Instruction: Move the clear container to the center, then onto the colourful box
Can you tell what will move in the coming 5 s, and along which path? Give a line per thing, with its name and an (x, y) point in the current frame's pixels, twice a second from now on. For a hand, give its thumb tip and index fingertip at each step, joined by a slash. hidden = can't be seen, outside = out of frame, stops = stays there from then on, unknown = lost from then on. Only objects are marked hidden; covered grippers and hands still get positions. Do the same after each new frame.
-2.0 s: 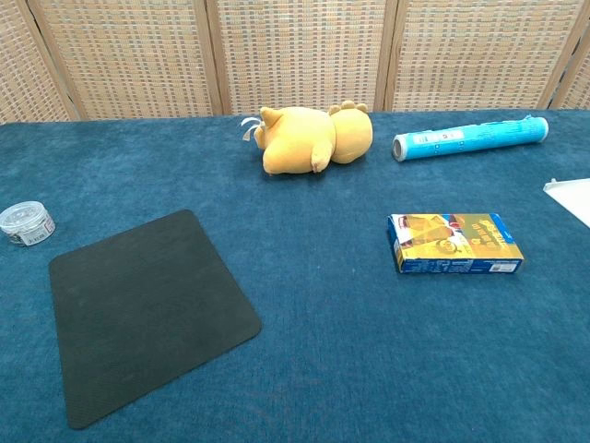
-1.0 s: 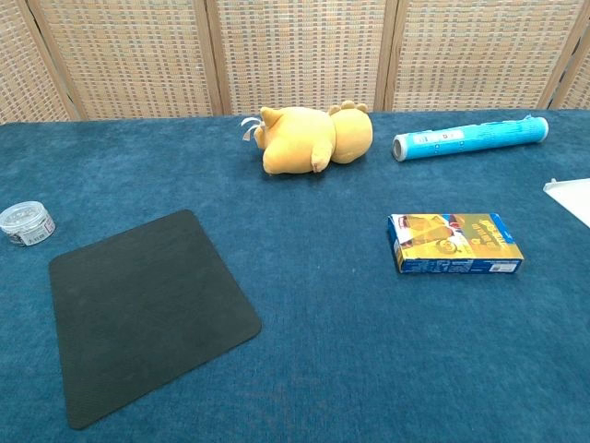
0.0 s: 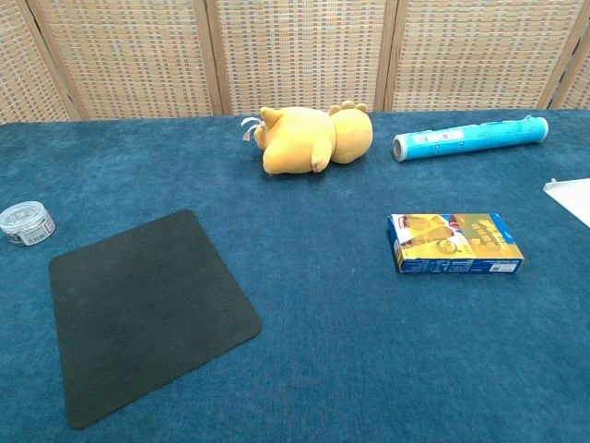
clear round container: (27, 223) (27, 223) (27, 223) (27, 223) (26, 225) (21, 231) (39, 188) (167, 163) (254, 205) (292, 240) (298, 246)
left robot hand: outside outside (0, 242)/(13, 174) (0, 245)/(29, 188) (9, 246)/(41, 204) (13, 246)/(40, 220) (33, 202)/(61, 174) (159, 179)/(191, 148) (245, 222)/(274, 188) (276, 239)/(314, 190) (243, 220)/(278, 156)

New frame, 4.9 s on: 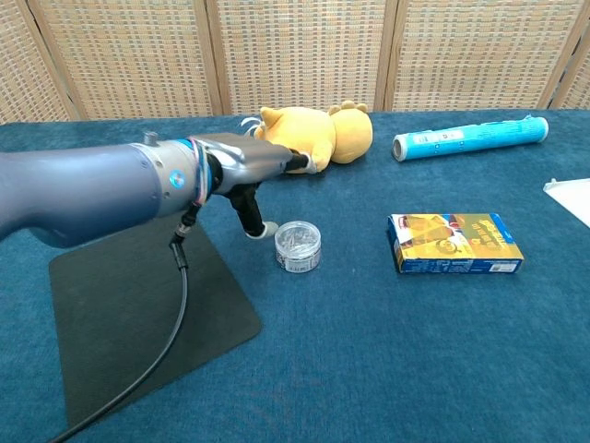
clear round container: (298, 246) (298, 246) (298, 246) (298, 246) (298, 246) (298, 246) (298, 246) (298, 246) (299, 248) (303, 257) (303, 258)
left robot hand: (277, 227)/(313, 171) (109, 191)/(135, 97) outside outside outside outside outside outside outside outside outside
right robot hand: outside outside outside (527, 200)/(485, 102) (403, 230)/(363, 150) (329, 241)/(300, 174) (310, 251)/(287, 192) (307, 262)/(282, 206) (309, 272)/(284, 219) (310, 279)/(292, 232) (310, 281)/(292, 234)

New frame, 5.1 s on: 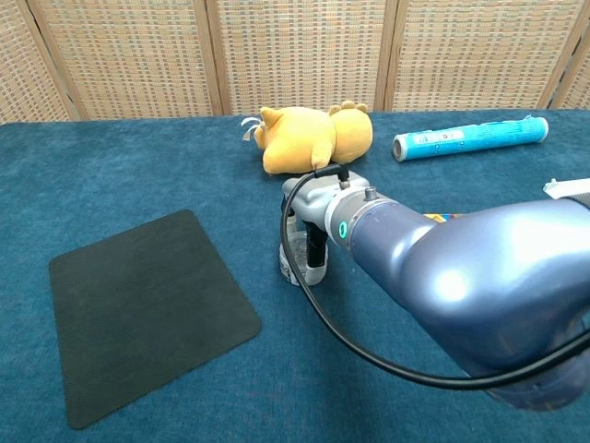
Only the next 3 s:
clear round container: (302, 258) (320, 218) (413, 202) (454, 213) (447, 218) stops
right robot hand: (310, 281)/(291, 234) (329, 236)/(306, 193) (417, 224)/(402, 178) (459, 233)/(443, 187) (457, 235)/(434, 186) (479, 218)/(452, 157) (551, 227)/(518, 121)

